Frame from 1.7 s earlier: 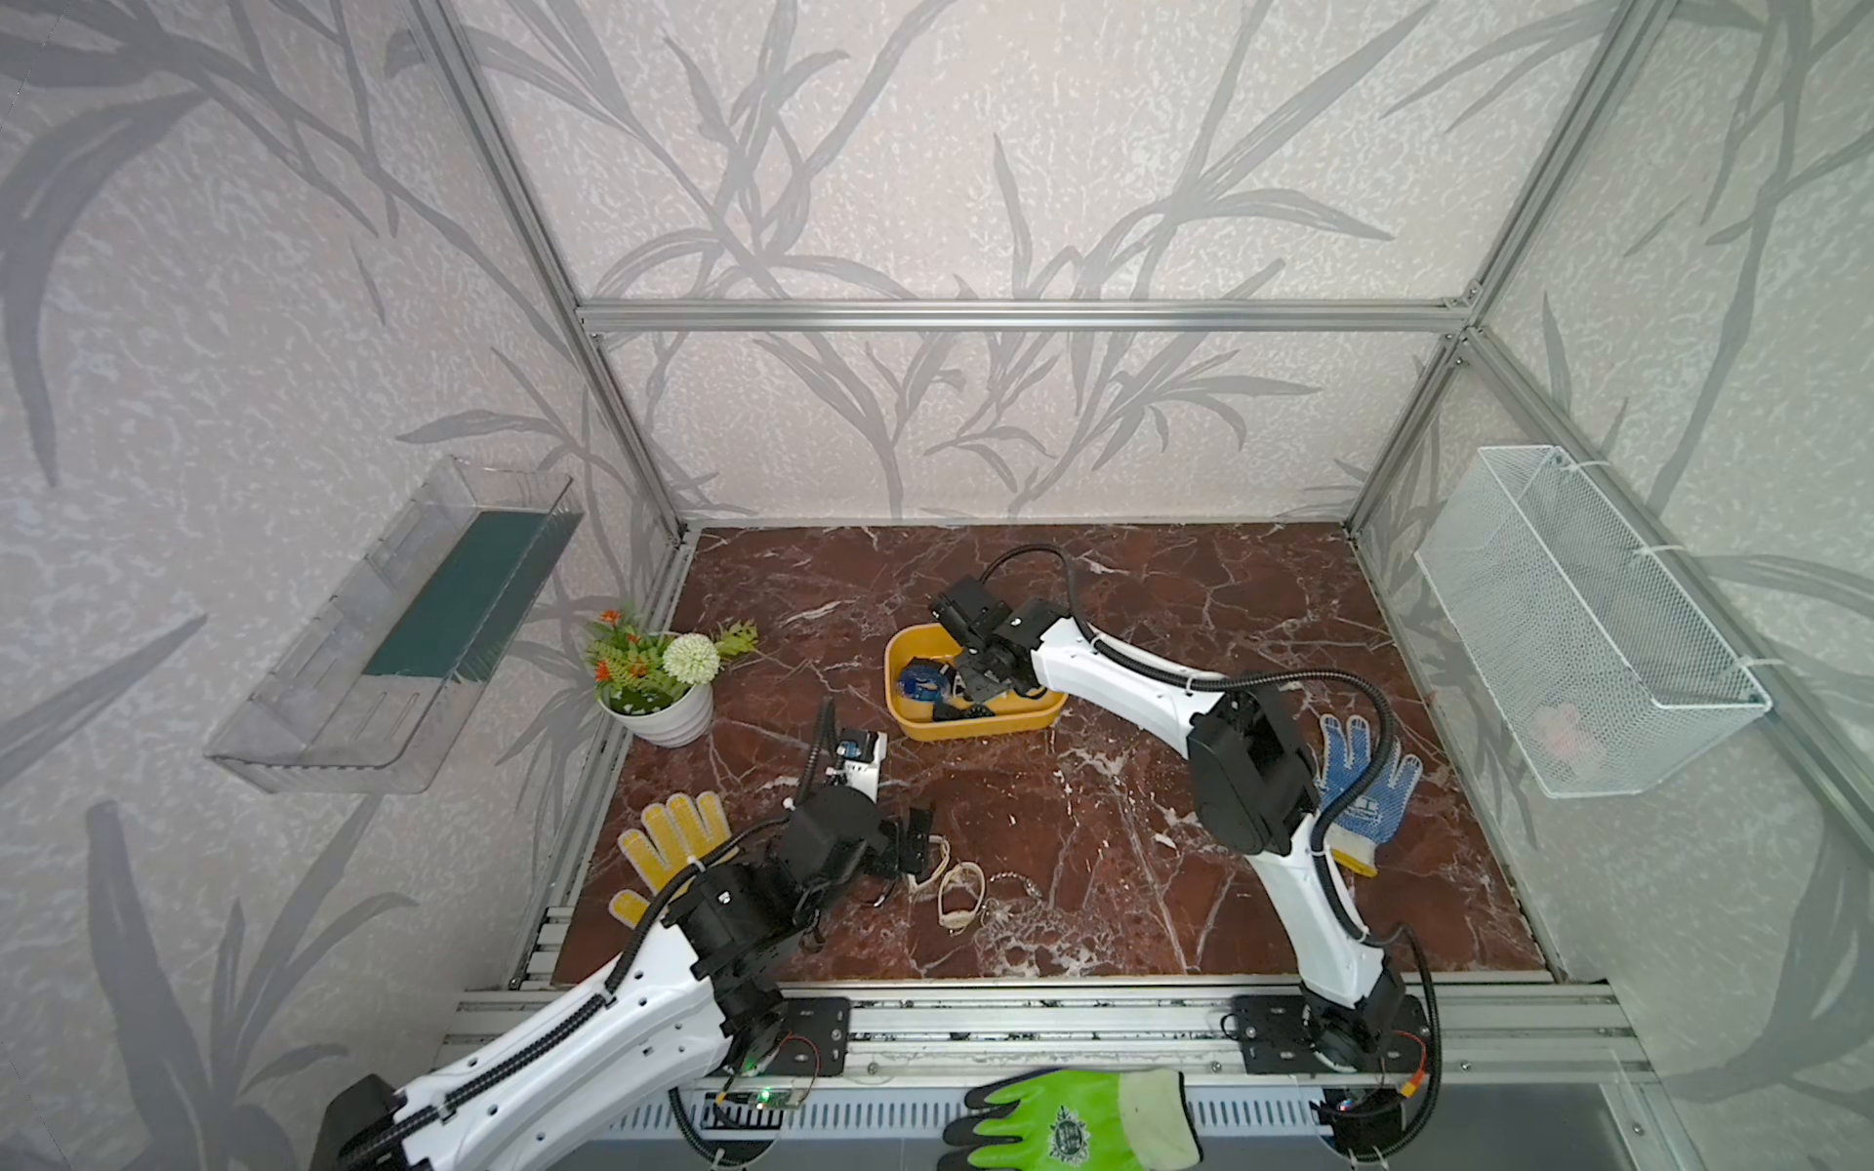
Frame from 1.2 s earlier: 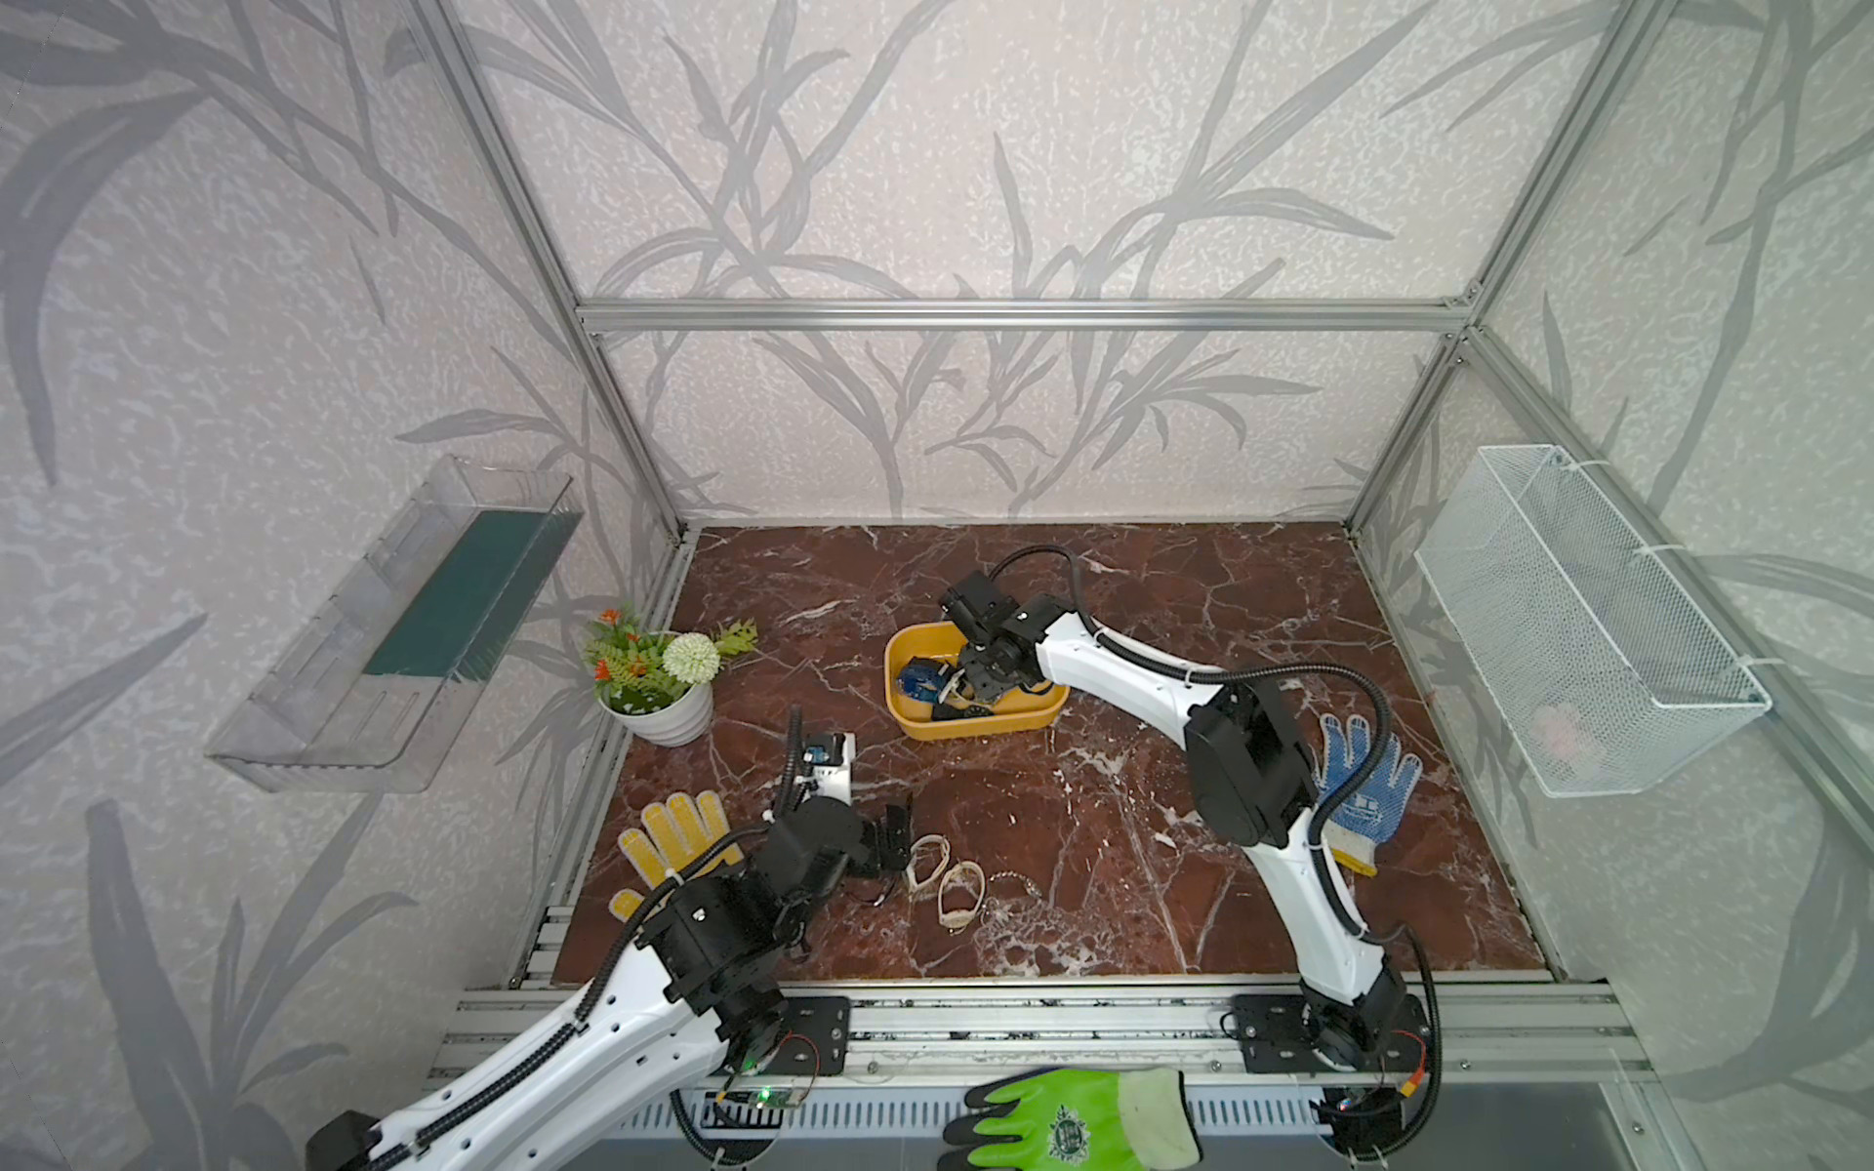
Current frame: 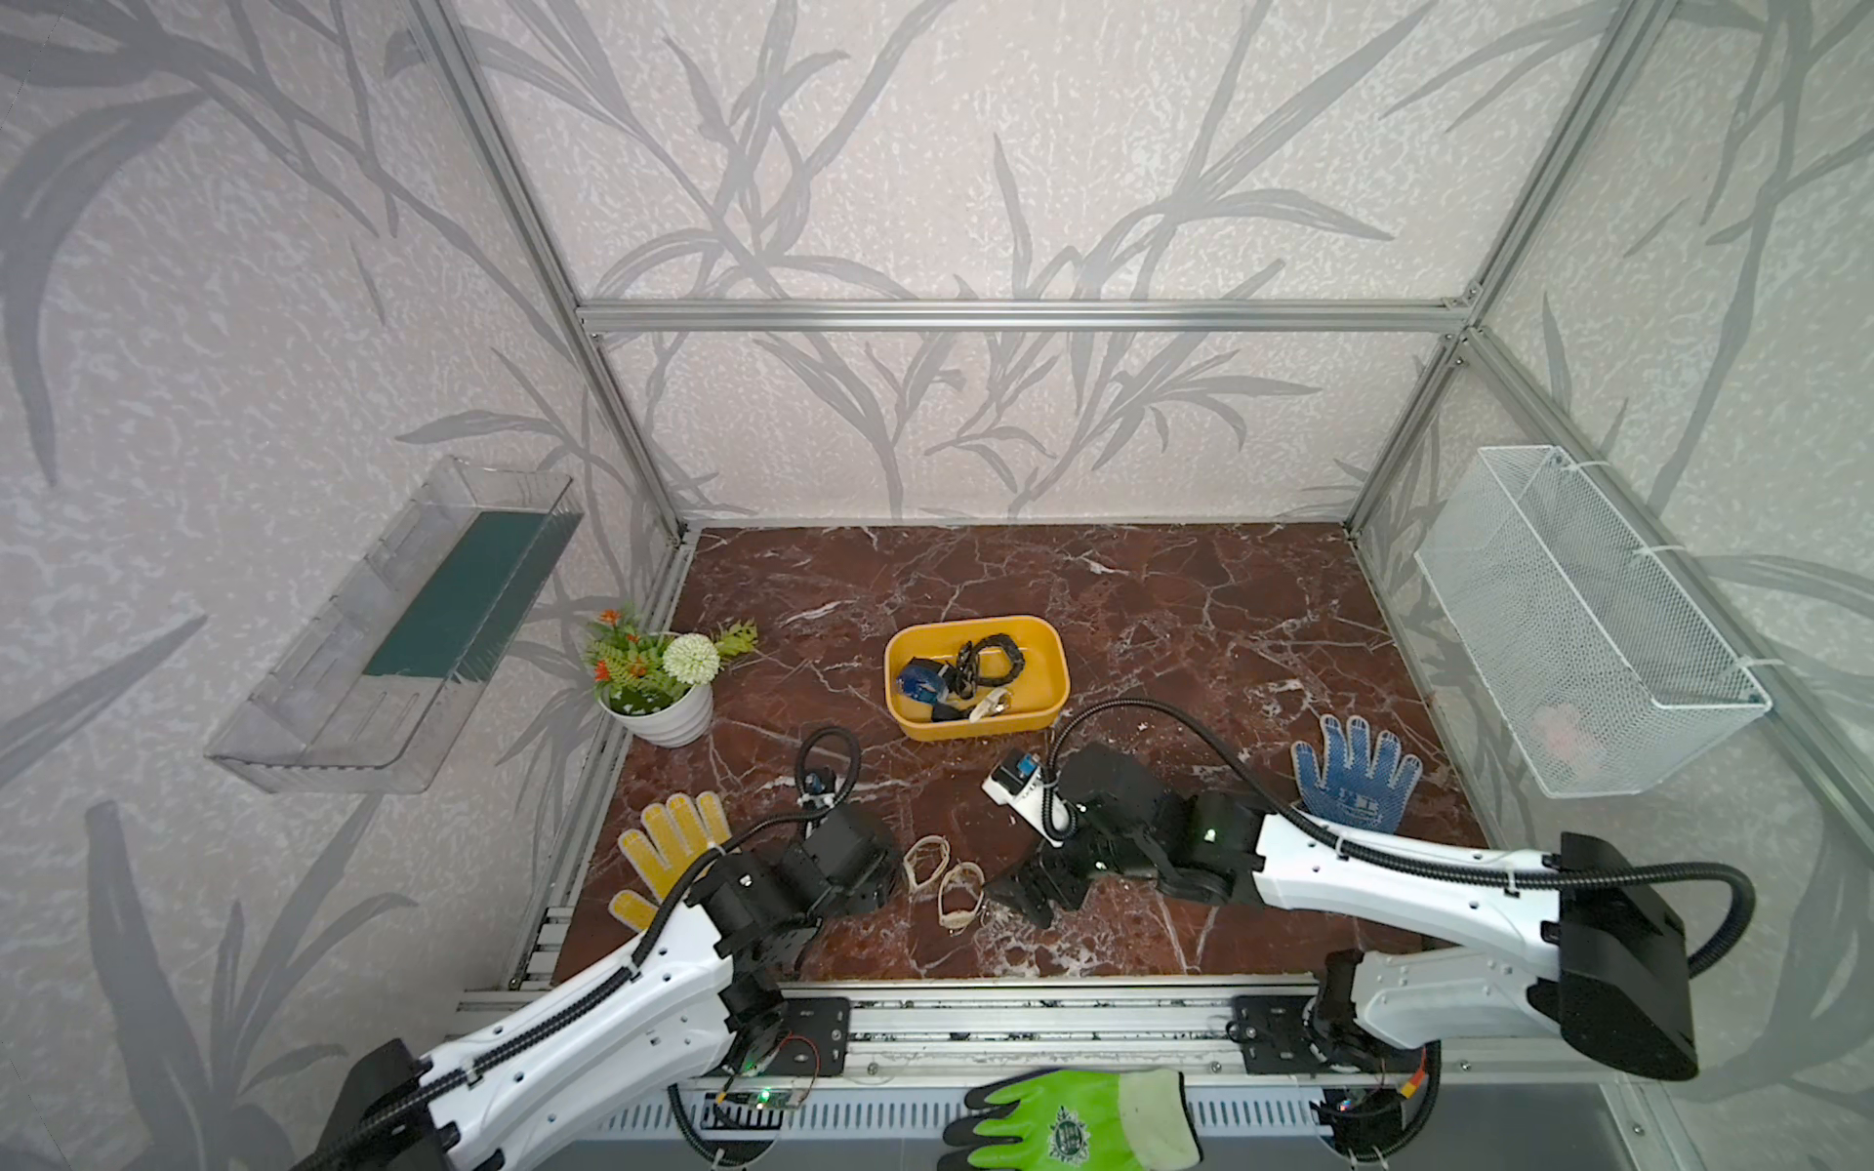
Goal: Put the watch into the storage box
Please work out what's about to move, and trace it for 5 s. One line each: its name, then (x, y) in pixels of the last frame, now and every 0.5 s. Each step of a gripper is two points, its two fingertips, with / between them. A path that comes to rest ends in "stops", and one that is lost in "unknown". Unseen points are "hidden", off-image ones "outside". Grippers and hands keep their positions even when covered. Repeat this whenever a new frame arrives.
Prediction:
black watch: hidden hidden (871, 883) (896, 826) (947, 734) (996, 670) stops
left gripper: (890, 855)/(876, 902) (888, 860)/(874, 897) (886, 866)/(873, 890) (906, 812)/(896, 830) (952, 721)/(945, 738) (997, 660)/(990, 676) (1002, 646)/(993, 671) (981, 650)/(972, 692) (913, 772)/(911, 821) (926, 800)/(916, 844) (938, 827)/(920, 867)
right gripper: (1037, 925)/(993, 884) (1016, 920)/(976, 877) (1001, 915)/(963, 872) (1011, 910)/(974, 868) (1027, 899)/(996, 851) (1044, 885)/(1017, 829) (1053, 879)/(1025, 825) (1056, 876)/(1030, 823) (1050, 880)/(1023, 828) (1044, 891)/(1015, 839) (1037, 901)/(1007, 851)

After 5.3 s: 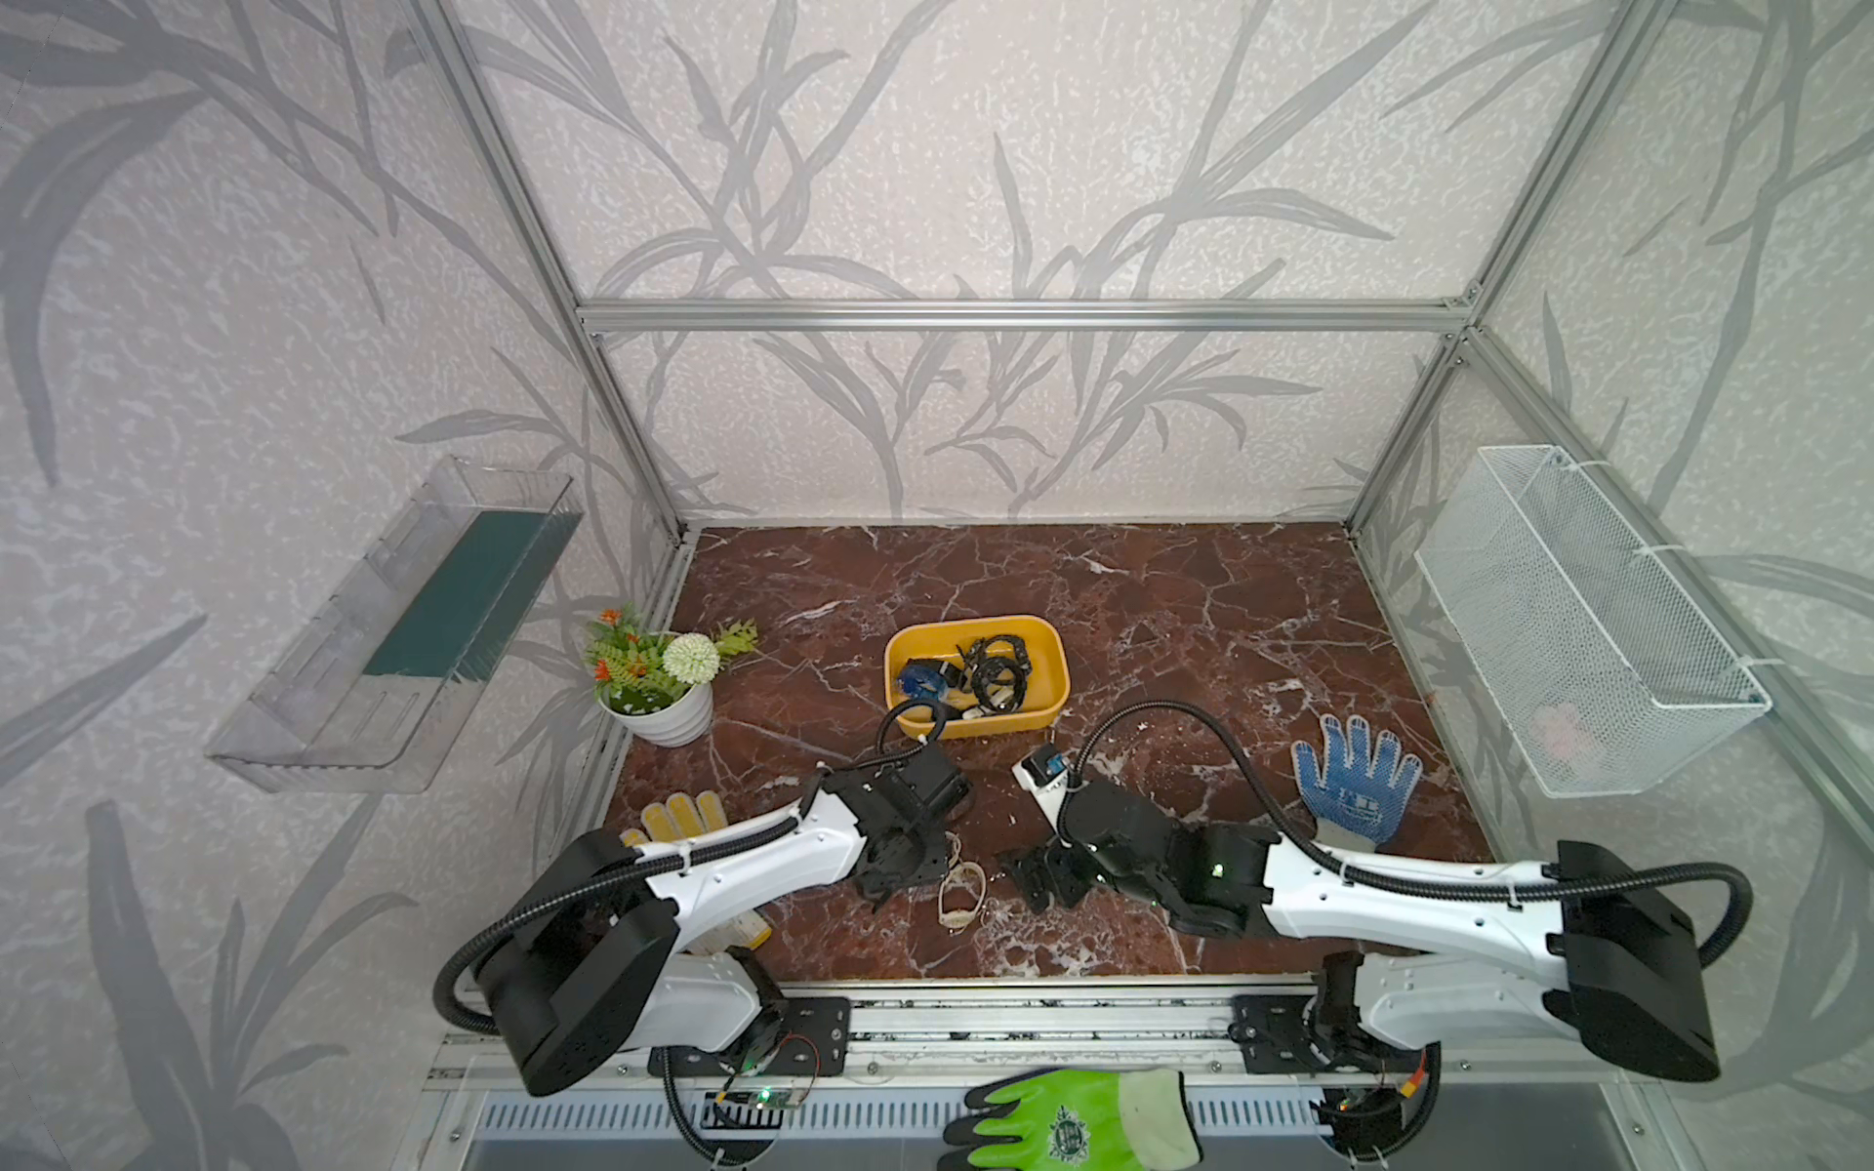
beige watch: (934, 858) (937, 855) (946, 823) (946, 823) (949, 826) (949, 826) (946, 831) (985, 749) (1023, 688) stops
left gripper: (946, 843)/(922, 881) (946, 846)/(934, 864) (949, 811)/(937, 826) (953, 809)/(935, 838) (957, 811)/(934, 846) (955, 817)/(934, 843) (949, 823)/(937, 837) (988, 736)/(977, 752) (1021, 674)/(1010, 686) (1041, 647)/(1014, 672) (1033, 623)/(1008, 661)
right gripper: (1034, 908)/(1001, 858) (1045, 913)/(1013, 864) (1072, 913)/(1045, 864) (1072, 918)/(1047, 868) (1066, 922)/(1034, 875) (1060, 922)/(1028, 875) (1060, 919)/(1028, 872) (1078, 919)/(1055, 867) (1092, 917)/(1071, 862) (1092, 915)/(1065, 858) (1088, 908)/(1059, 850)

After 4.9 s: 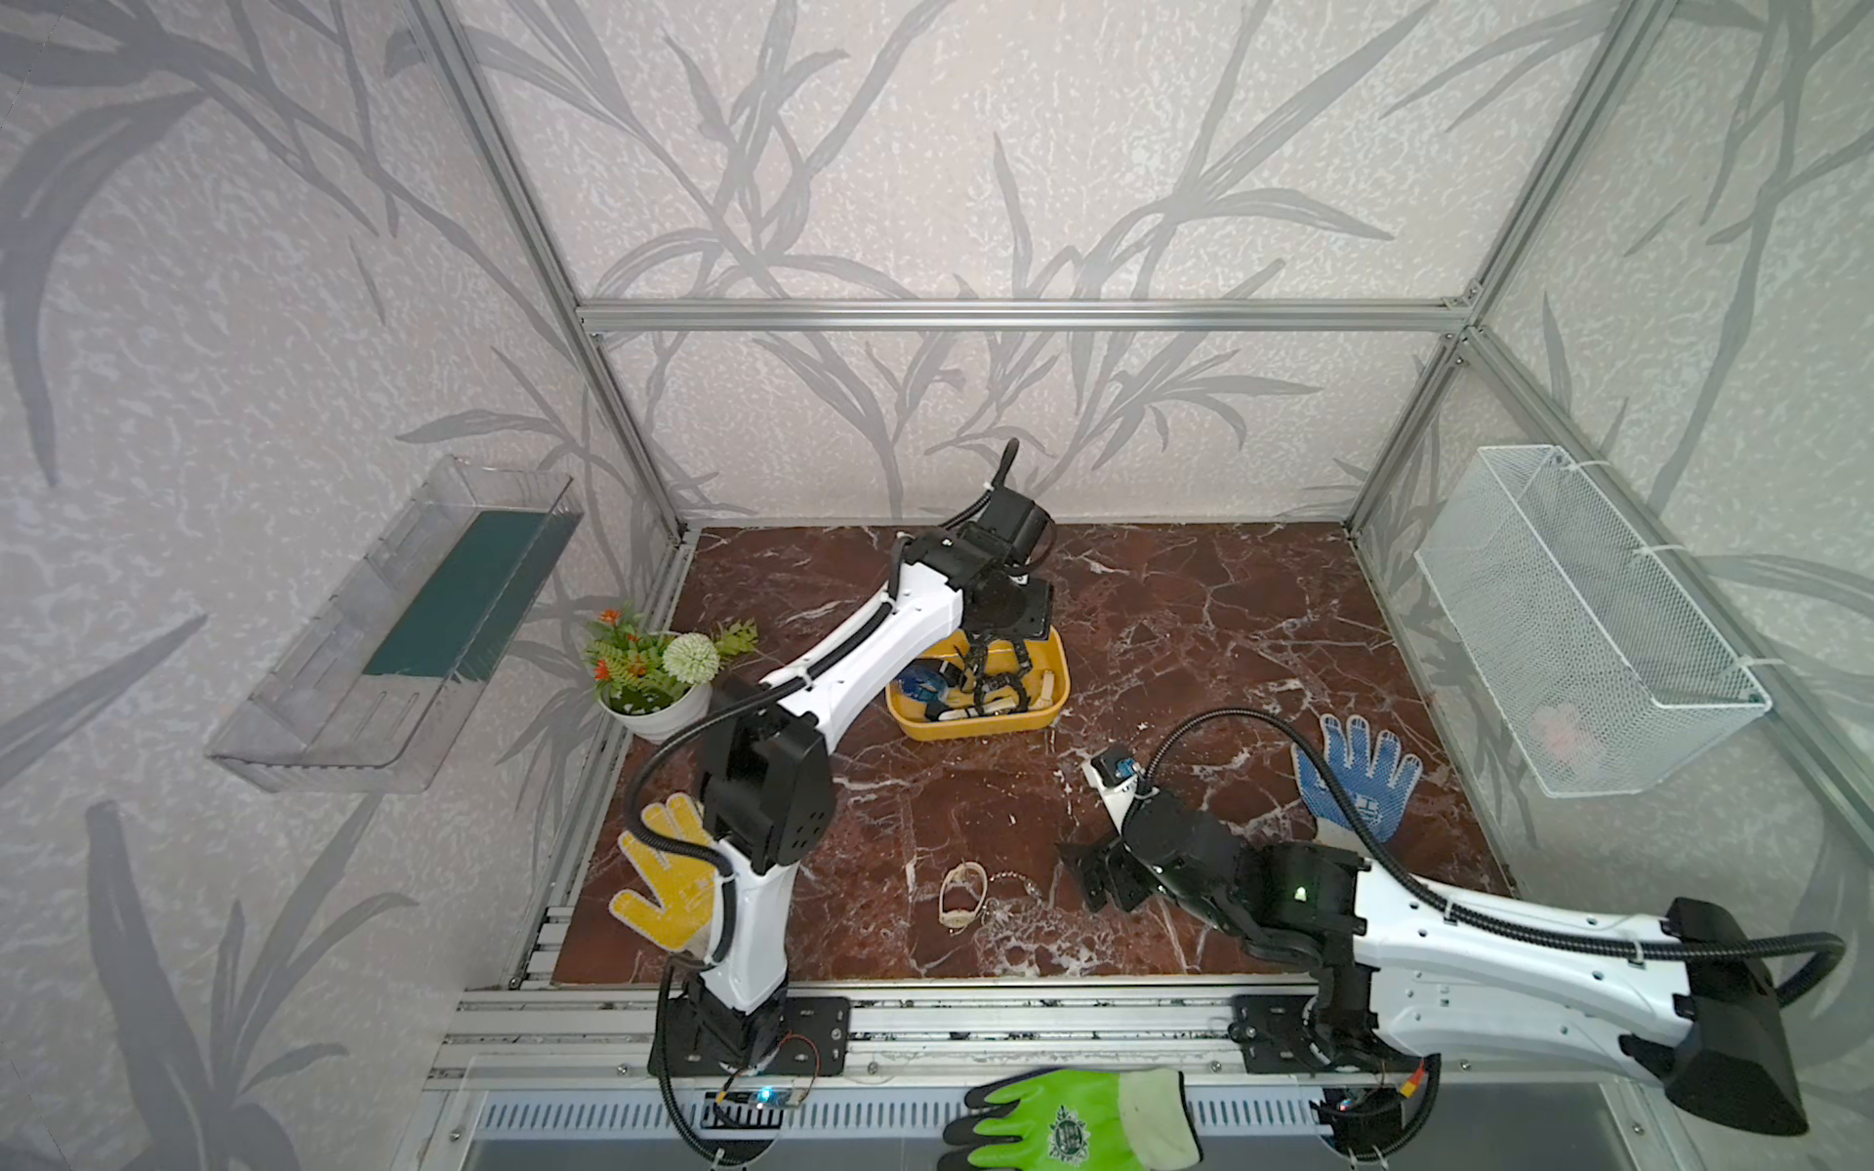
left gripper: (1048, 612)/(1019, 644) (972, 667)/(963, 729) (939, 803)/(915, 867) (947, 868)/(909, 933) (939, 883)/(905, 951) (936, 877)/(905, 947) (934, 872)/(905, 943) (932, 868)/(905, 939) stops
right gripper: (1089, 908)/(1060, 849) (1081, 908)/(1054, 855) (1048, 927)/(1025, 882) (1024, 925)/(1001, 888) (1018, 920)/(1000, 891) (1016, 910)/(1005, 894) (1016, 902)/(1007, 890) (1008, 801)/(999, 789) (984, 711)/(975, 700) (936, 680)/(927, 668) (929, 667)/(921, 655)

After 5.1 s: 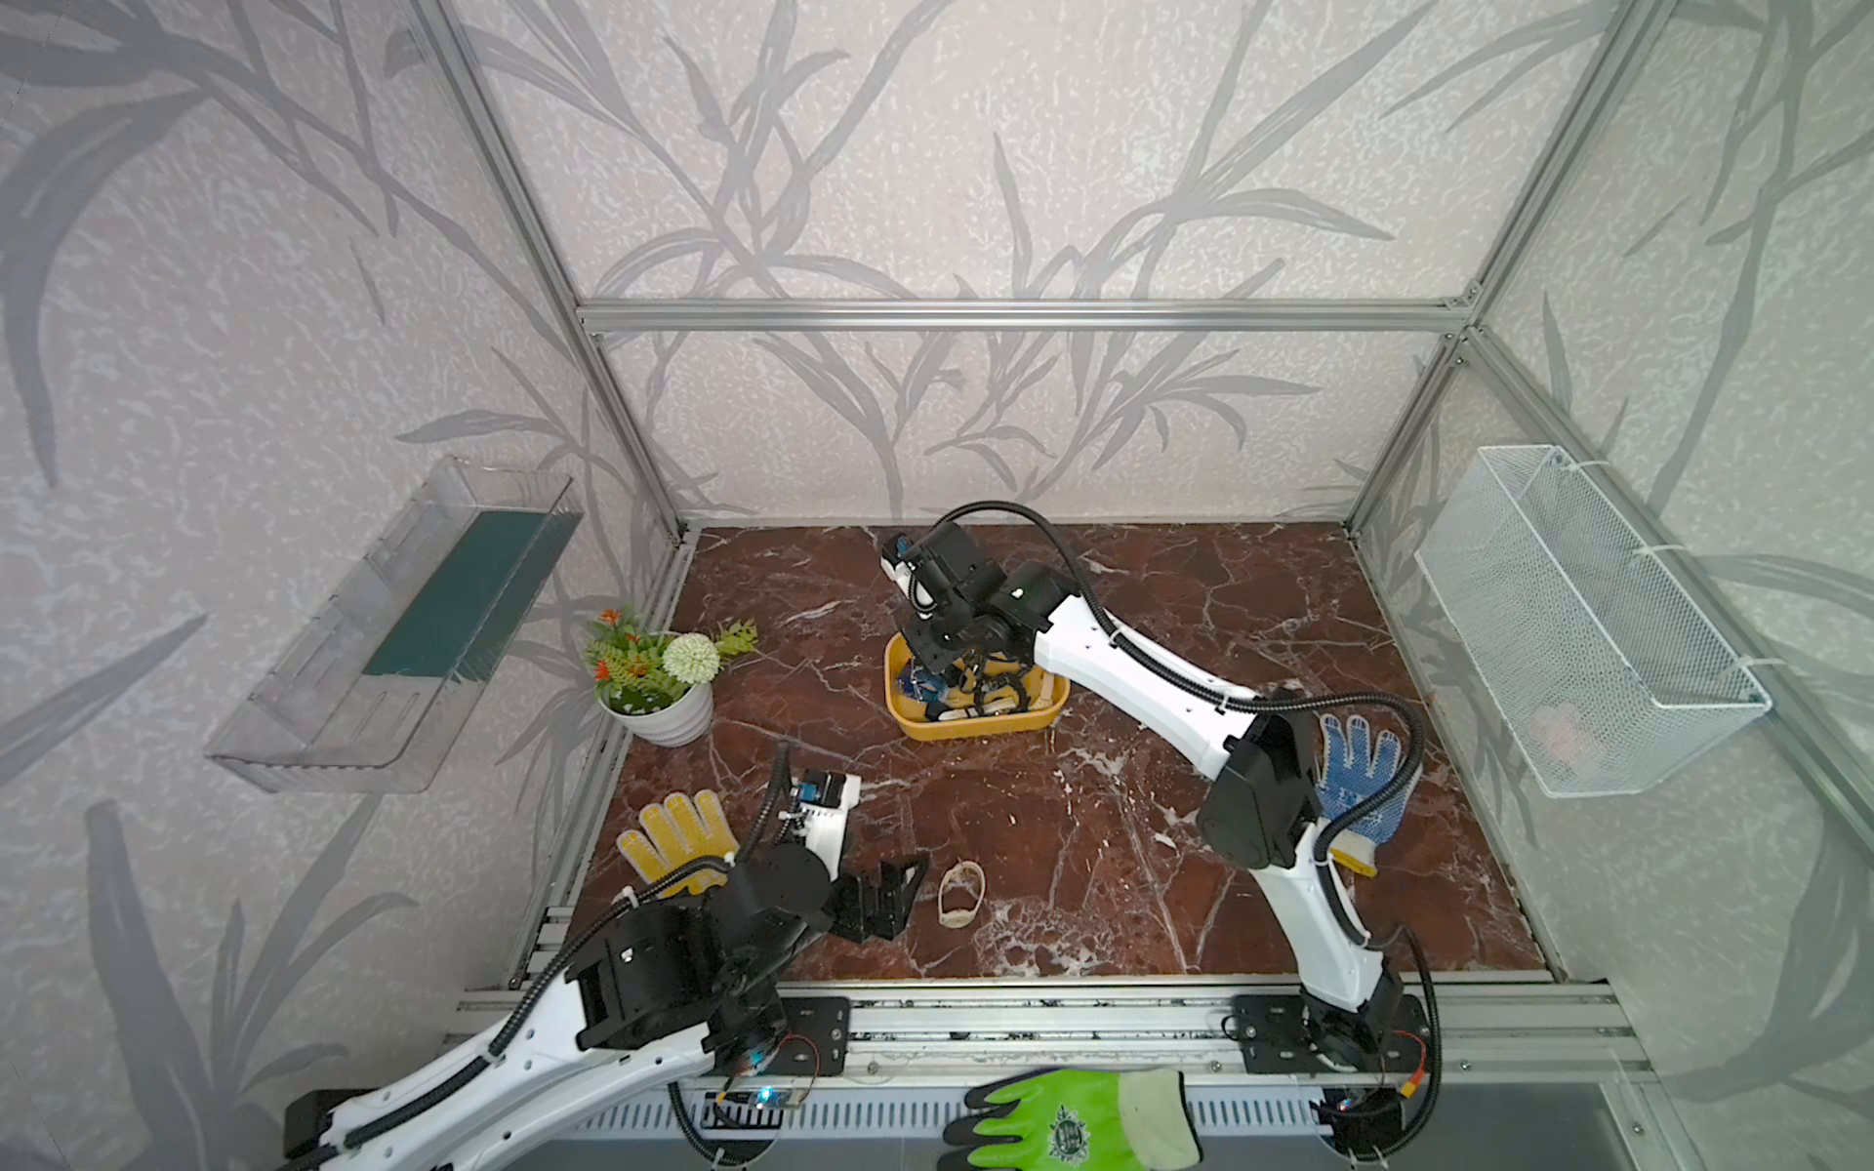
beige watch: (960, 896) (960, 896) (960, 896) (960, 896) (959, 895) (949, 891) (946, 890) (945, 890) (947, 878) (978, 788) (1028, 656)
right gripper: (928, 665)/(919, 653) (955, 694)/(946, 682) (966, 706)/(946, 682) (984, 828)/(960, 794) (996, 924)/(969, 883) (981, 916)/(955, 878) (972, 908)/(946, 872) (962, 895)/(946, 876) (961, 879)/(950, 867) (992, 795)/(983, 781) (1031, 665)/(1022, 653)

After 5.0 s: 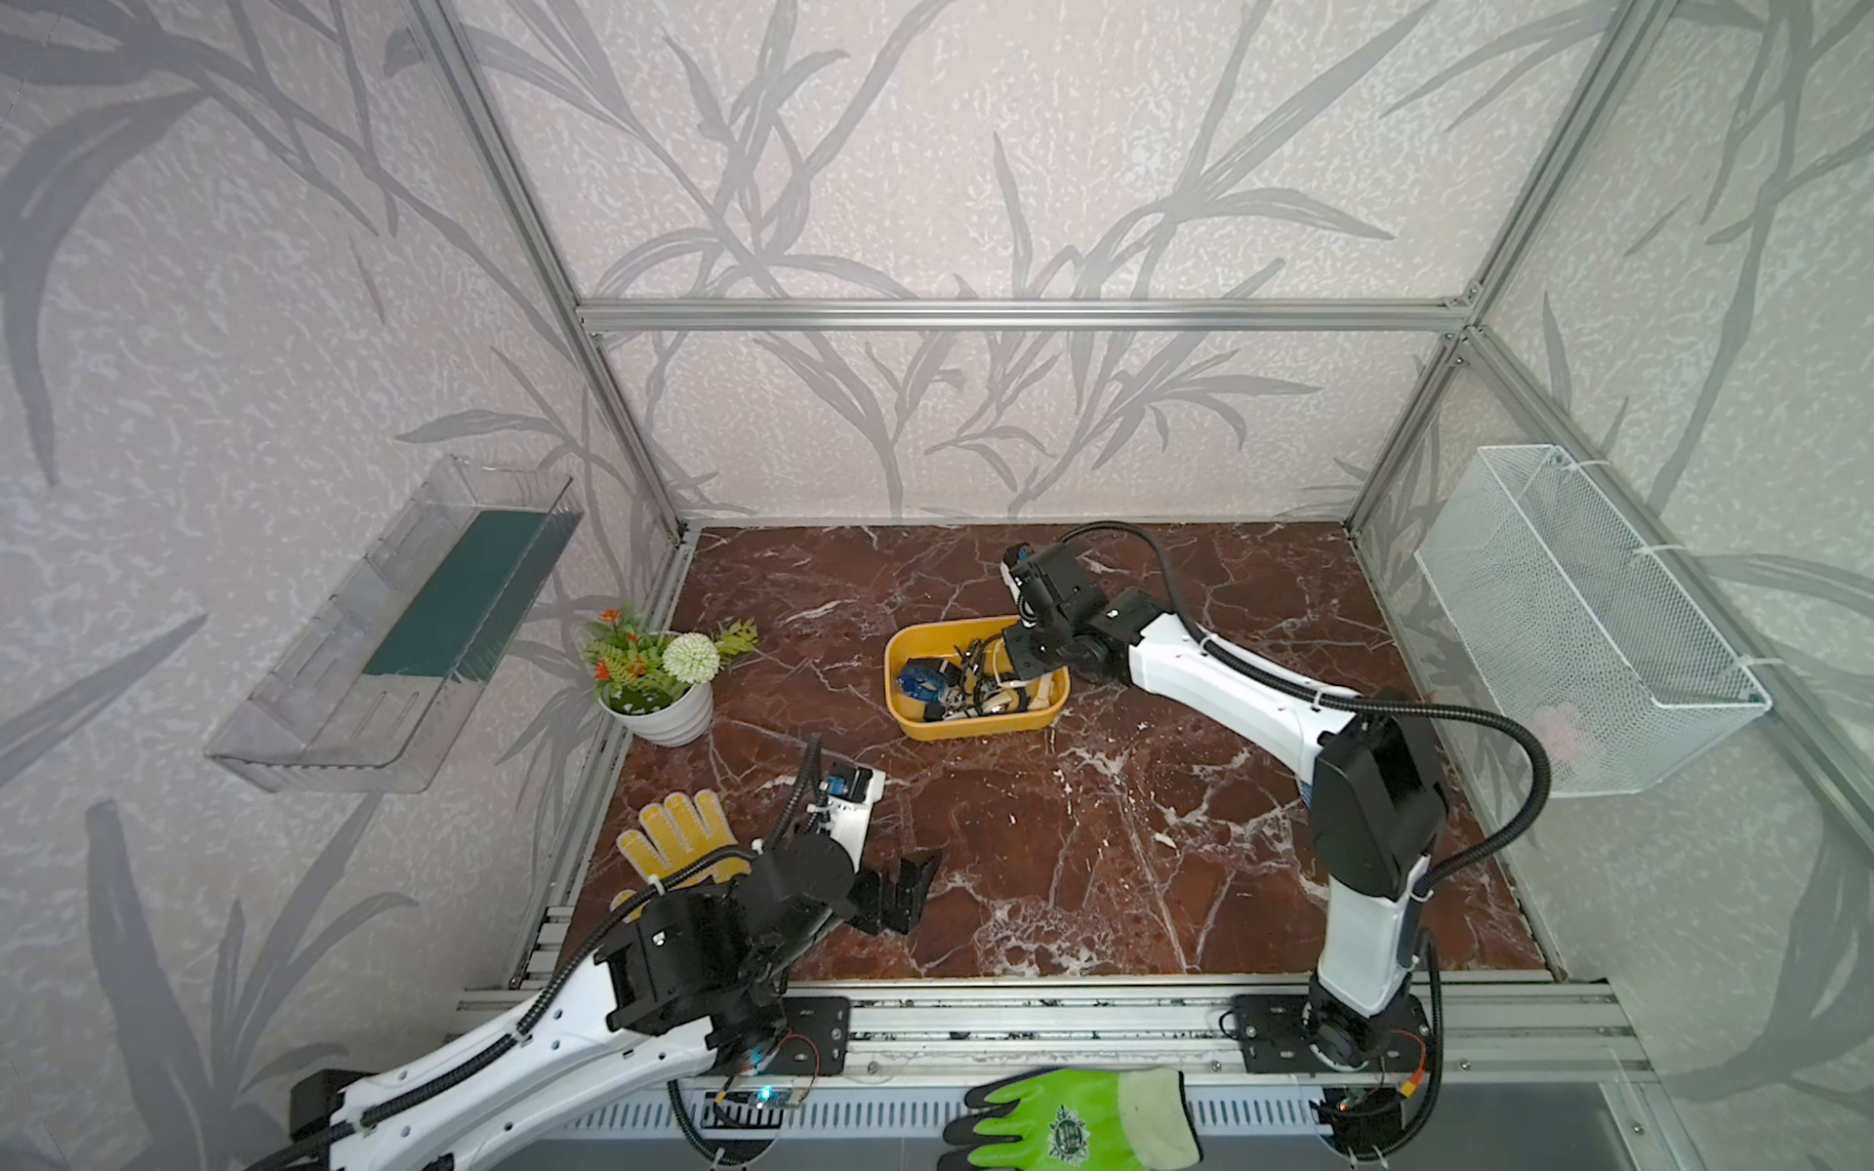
left gripper: (943, 852)/(911, 928) (940, 849)/(911, 925) (940, 846)/(911, 922) (936, 836)/(911, 914) (907, 809)/(894, 876) (784, 754)/(813, 793) (773, 719)/(801, 759) (802, 688)/(819, 732) (808, 682)/(823, 726) stops
right gripper: (1031, 665)/(1022, 653) (1013, 685)/(1004, 673) (1034, 685)/(1013, 665) (1038, 675)/(1017, 642) (1080, 674)/(1060, 627) (1207, 753)/(1192, 704) (1220, 756)/(1206, 711) (1211, 743)/(1199, 704) stops

